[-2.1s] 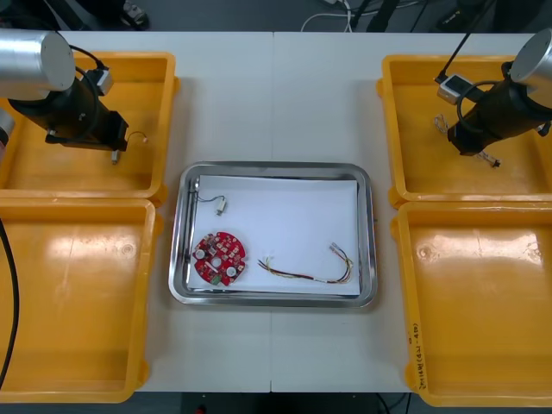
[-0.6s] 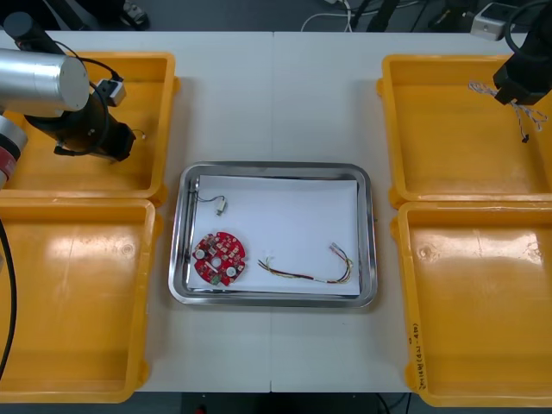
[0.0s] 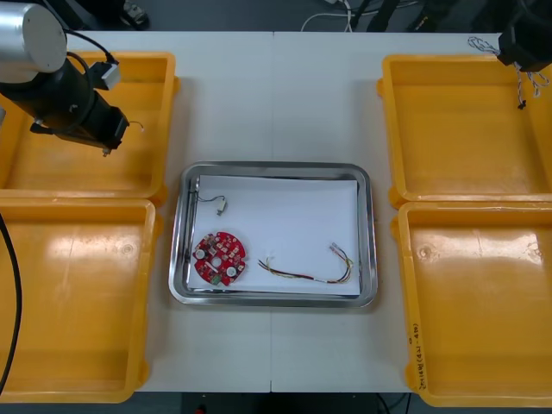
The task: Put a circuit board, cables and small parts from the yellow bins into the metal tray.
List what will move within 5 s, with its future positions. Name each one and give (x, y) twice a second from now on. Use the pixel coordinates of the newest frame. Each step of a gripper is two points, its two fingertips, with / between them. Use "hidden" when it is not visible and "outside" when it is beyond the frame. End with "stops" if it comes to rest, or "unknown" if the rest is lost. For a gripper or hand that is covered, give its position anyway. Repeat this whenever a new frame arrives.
twisted black-and-white cable: (511, 66) (464, 87) (385, 118) (348, 172) (319, 178) (308, 186) (308, 196) (310, 205) (310, 210) stops
small silver motor with wire: (117, 138) (112, 128) (108, 117) (133, 106) (168, 106) (175, 111) (175, 111) (175, 112) (176, 113) (176, 113) (181, 119)
robot's left gripper: (115, 145)/(109, 144) (108, 134)/(103, 132) (104, 123)/(98, 121) (129, 112)/(124, 110) (164, 115)/(158, 113) (171, 119)/(165, 118) (171, 119)/(165, 117) (171, 119)/(165, 117) (171, 120)/(165, 118) (171, 119)/(165, 118) (175, 123)/(169, 122)
robot's right gripper: (503, 60)/(503, 60) (454, 84)/(454, 84) (377, 118)/(377, 118) (346, 171)/(346, 170) (317, 179)/(317, 178) (302, 188)/(302, 187) (302, 200)/(302, 199) (302, 206)/(302, 205) (302, 218)/(304, 193) (319, 226)/(321, 200) (345, 194)/(349, 169)

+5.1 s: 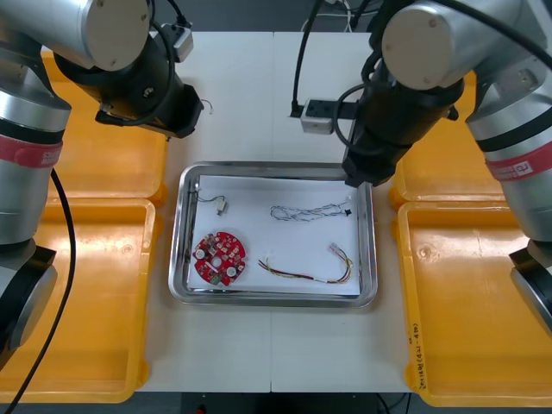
small silver motor with wire: (183, 121) (214, 160) (227, 175) (239, 189) (249, 201) stops
robot's left gripper: (179, 127)/(173, 125) (211, 167)/(205, 166) (236, 198)/(230, 196) (241, 205)/(236, 204) (243, 206)/(235, 204) (251, 208)/(226, 202) (236, 205)/(209, 201) (199, 168)/(169, 166) (134, 144)/(102, 143) (68, 149)/(35, 147) (32, 180)/outside
robot's right gripper: (350, 182)/(356, 157) (406, 152)/(421, 129) (444, 144)/(471, 132) (463, 163)/(494, 157) (501, 186)/(534, 187) (528, 205)/outside (529, 210)/outside (524, 207)/outside (523, 216)/outside (522, 222)/outside (521, 224)/outside

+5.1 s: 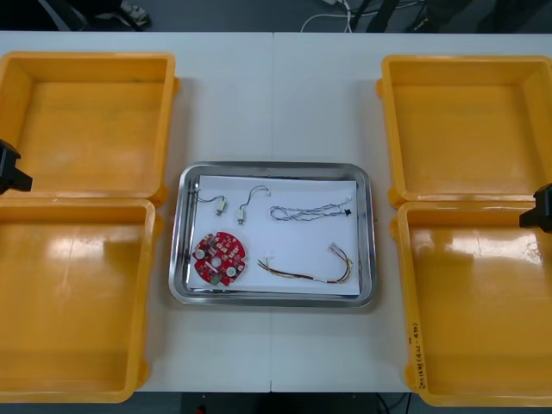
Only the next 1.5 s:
robot's left gripper: (29, 187)/outside (12, 213)/outside (23, 219)/outside (23, 227)/outside

